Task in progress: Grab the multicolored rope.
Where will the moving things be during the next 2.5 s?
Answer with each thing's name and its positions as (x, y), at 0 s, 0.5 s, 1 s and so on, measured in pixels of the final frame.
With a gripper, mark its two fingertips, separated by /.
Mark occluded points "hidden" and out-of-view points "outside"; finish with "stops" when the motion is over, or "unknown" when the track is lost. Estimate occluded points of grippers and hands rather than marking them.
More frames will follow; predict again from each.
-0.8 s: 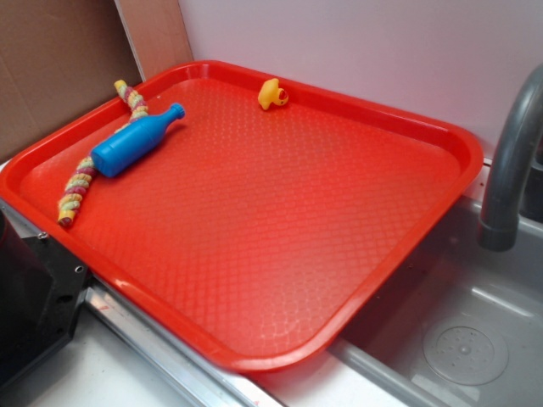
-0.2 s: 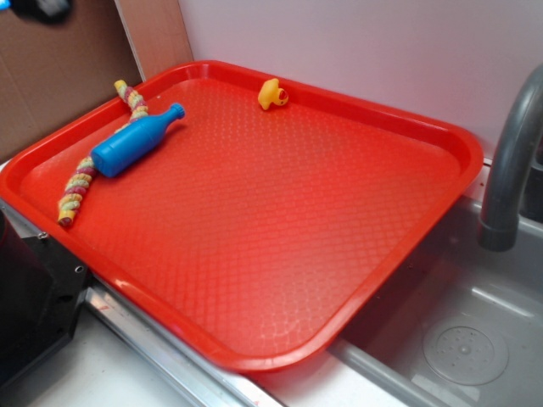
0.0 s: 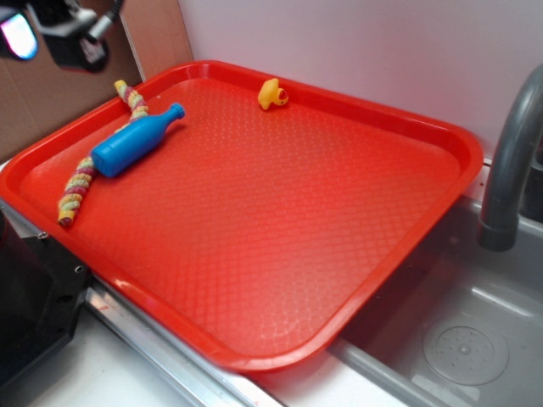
multicolored rope: (103, 148) (103, 148) (103, 148) (105, 150) (107, 146) (137, 92)
blue plastic bottle: (135, 142) (135, 142) (135, 142) (144, 144) (153, 146) (194, 139)
robot's right gripper: (24, 56)/(82, 63) (41, 146)/(94, 151) (52, 195)/(106, 201) (66, 200)/(100, 205) (69, 198)/(90, 203) (90, 98)/(109, 103)

